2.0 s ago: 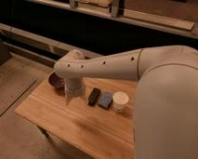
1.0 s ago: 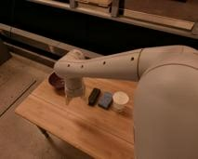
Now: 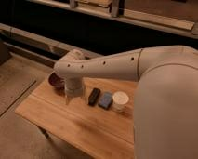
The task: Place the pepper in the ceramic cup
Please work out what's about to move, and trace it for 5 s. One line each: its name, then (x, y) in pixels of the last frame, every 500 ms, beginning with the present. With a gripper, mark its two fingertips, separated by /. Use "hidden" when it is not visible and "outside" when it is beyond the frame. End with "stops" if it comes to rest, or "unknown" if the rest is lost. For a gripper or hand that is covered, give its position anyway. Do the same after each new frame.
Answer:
robot's right gripper: (69, 105)/(88, 103) (69, 97)/(88, 98) (74, 86)/(92, 92) (81, 81)/(97, 90) (78, 76)/(95, 84) (73, 78)/(90, 83) (75, 80)/(90, 86) (74, 84)/(89, 89) (78, 87)/(85, 89) (78, 88)/(86, 91) (75, 88)/(88, 92)

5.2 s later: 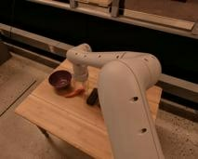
red chili pepper: (76, 92) (76, 92) (76, 92) (77, 93) (77, 95) (80, 92) (83, 87) (85, 87) (85, 87) (85, 87) (86, 86)
robot's right gripper: (74, 87)/(88, 92) (73, 88)/(87, 92) (73, 91)/(87, 95) (77, 92)/(83, 94) (80, 92)/(82, 92) (83, 87)/(85, 88) (88, 83)/(89, 84) (90, 83)/(91, 83) stops

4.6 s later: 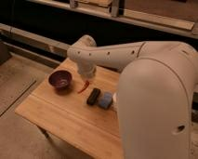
red chili pepper: (85, 87) (86, 86) (88, 84) (89, 84) (90, 84) (90, 84) (95, 79) (100, 75) stops
robot's right gripper: (90, 83)/(91, 83) (90, 83)/(91, 83) (90, 83)/(91, 83) (95, 80)/(97, 80) (95, 80)/(96, 80) (94, 80)/(96, 80) (99, 75)/(100, 76) (107, 71)/(108, 72) (106, 71)/(107, 72) stops

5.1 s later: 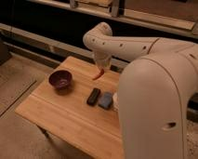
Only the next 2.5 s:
red chili pepper: (100, 75) (100, 75) hidden hidden hidden (83, 75)
robot's right gripper: (105, 72)/(106, 72) (105, 72)/(106, 72) (104, 70)/(105, 70) (99, 68)/(100, 68) (89, 71)/(90, 71) (93, 67)/(95, 67)

